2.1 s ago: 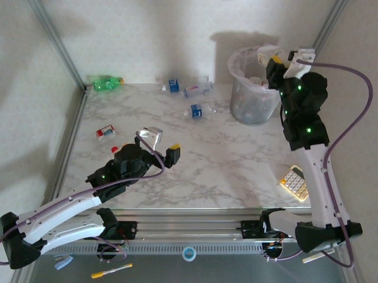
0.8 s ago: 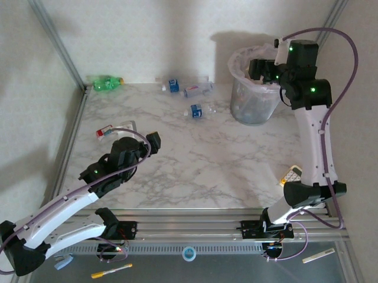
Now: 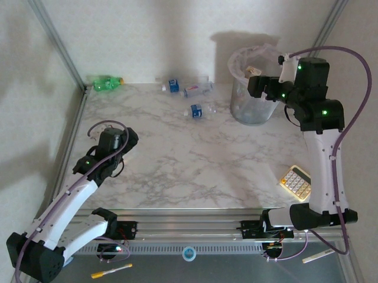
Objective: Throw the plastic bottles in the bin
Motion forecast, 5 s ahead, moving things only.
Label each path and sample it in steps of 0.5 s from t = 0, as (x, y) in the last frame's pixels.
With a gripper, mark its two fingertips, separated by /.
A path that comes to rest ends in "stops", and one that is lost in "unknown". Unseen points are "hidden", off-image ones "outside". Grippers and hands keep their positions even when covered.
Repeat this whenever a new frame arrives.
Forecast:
orange-capped clear bottle: (120, 157) (120, 157) (120, 157) (120, 157) (120, 157) (123, 156) (128, 157) (131, 153) (153, 146) (180, 139) (206, 131)
robot's left gripper: (112, 148)/(129, 133) (105, 159)/(119, 141) (106, 159)/(125, 145) (109, 159)/(129, 150) (111, 155)/(131, 150) (114, 154)/(133, 150) (126, 162)/(142, 158) (135, 158)/(145, 156) (156, 142)/(167, 144) (176, 137)/(186, 143) (198, 135)/(207, 144)
robot's right gripper: (253, 81)/(278, 82) (249, 89)/(274, 90) (248, 93)/(272, 93) (248, 95)/(271, 95) (248, 96)/(272, 96) (248, 96)/(272, 96) (248, 97)/(271, 97) (248, 97)/(271, 97) (242, 97)/(263, 98) (226, 103)/(240, 106) (208, 115)/(218, 116)

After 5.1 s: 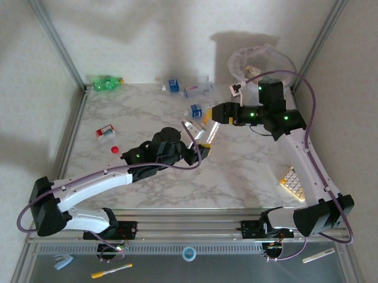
orange-capped clear bottle: (211, 130) (213, 130) (218, 126) (253, 92) (288, 55) (265, 54) hidden hidden hidden hidden hidden
robot's left gripper: (200, 136)/(209, 145) (201, 135)/(210, 144) (198, 123)/(217, 138) (165, 127)/(187, 133) (139, 136)/(159, 132) (134, 139)/(154, 134) (123, 134)/(142, 124) (106, 145)/(121, 128) (100, 155)/(114, 138) (104, 157)/(117, 145) (111, 151)/(119, 144)
robot's right gripper: (208, 115)/(217, 117) (208, 116)/(213, 117) (211, 114)/(219, 115) (257, 77)/(273, 76) (283, 48)/(302, 49) (268, 31)/(282, 35) (264, 47)/(285, 53) (254, 62)/(276, 66) (244, 82)/(264, 84) (235, 99)/(254, 100) (233, 105)/(253, 105)

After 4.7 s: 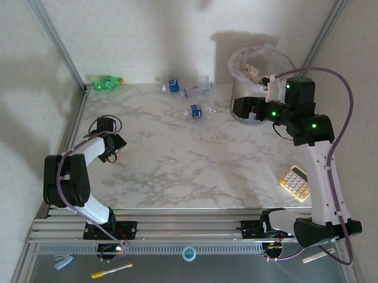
red-capped bottle with red label: (108, 136) (110, 135) (145, 117) (193, 112) (216, 116) (223, 118) (260, 92) (242, 91) (210, 99) (177, 106) (135, 153)
robot's left gripper: (107, 155)/(119, 145) (114, 149)/(119, 144) (138, 131)/(143, 129) (191, 130)/(196, 133) (206, 136)/(211, 140) (206, 134)/(216, 143) (180, 128)/(200, 138) (174, 129)/(194, 137) (171, 127)/(191, 135) (162, 129)/(181, 134) (130, 133)/(151, 125)
robot's right gripper: (234, 104)/(253, 104) (233, 105)/(253, 105) (231, 105)/(249, 106) (222, 110)/(237, 112) (220, 111)/(234, 113) (222, 111)/(226, 112) (255, 90)/(261, 89) (295, 65)/(303, 64) (299, 35)/(308, 35) (270, 47)/(297, 48) (269, 61)/(297, 61)

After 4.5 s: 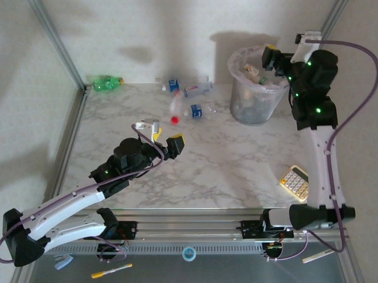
red-capped bottle with red label: (177, 106) (135, 153) (93, 200) (77, 219) (77, 219) (77, 219) (77, 218) (77, 216) (78, 211) (85, 191) (92, 171)
robot's left gripper: (162, 129)/(181, 134) (129, 133)/(150, 125) (108, 148)/(126, 135) (97, 163)/(109, 143) (89, 193)/(95, 172) (84, 213)/(85, 194) (76, 220)/(76, 202) (77, 222)/(77, 206) (77, 222)/(79, 202) (86, 184)/(89, 169) (97, 169)/(101, 160)
robot's right gripper: (270, 47)/(297, 48) (269, 61)/(297, 62) (259, 78)/(284, 77) (255, 84)/(279, 83) (251, 88)/(274, 86) (249, 91)/(271, 88) (247, 94)/(268, 91) stops

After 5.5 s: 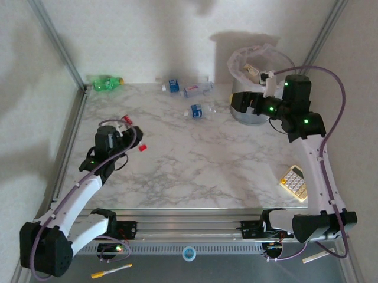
red-capped bottle with red label: (127, 129) (184, 120) (191, 120) (199, 120) (215, 114) (265, 83) (286, 54) (277, 34) hidden (265, 71) (265, 71)
robot's left gripper: (131, 133)/(138, 129) (181, 122)/(190, 124) (196, 122)/(204, 126) (202, 121)/(209, 125) (202, 122)/(212, 127) (176, 111)/(195, 117) (162, 111)/(180, 113) (159, 114)/(178, 114) (172, 110)/(192, 110) (187, 106)/(205, 112) (185, 106)/(199, 117)
robot's right gripper: (231, 98)/(247, 98) (214, 105)/(227, 106) (203, 112)/(213, 112) (202, 115)/(209, 116) (205, 116)/(209, 116) (241, 91)/(245, 90) (276, 68)/(281, 67) (259, 52)/(281, 49) (263, 63)/(291, 59) (249, 90)/(272, 87) (245, 100)/(268, 97)

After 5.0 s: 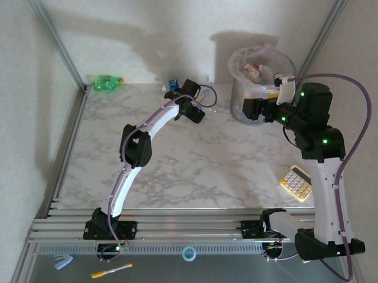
clear bottle with blue label: (200, 110) (200, 110) (201, 111) (204, 113) (212, 113) (220, 112) (226, 116) (232, 120) (266, 91) hidden hidden
robot's left gripper: (185, 106)/(199, 117) (187, 108)/(201, 120) (191, 115)/(198, 121) (191, 122)/(195, 125) (194, 122)/(198, 125) (209, 126)/(214, 131) (218, 132)/(222, 137) (212, 123)/(229, 141) (191, 123)/(211, 138) (185, 122)/(206, 134) (179, 119)/(200, 130)
robot's right gripper: (245, 100)/(268, 97) (242, 104)/(264, 100) (242, 106)/(264, 103) (241, 108)/(263, 105) (240, 108)/(260, 108) (233, 102)/(249, 105) (229, 103)/(240, 109) (231, 103)/(238, 106) (257, 77)/(270, 75) (292, 63)/(312, 60) (290, 50)/(309, 47)

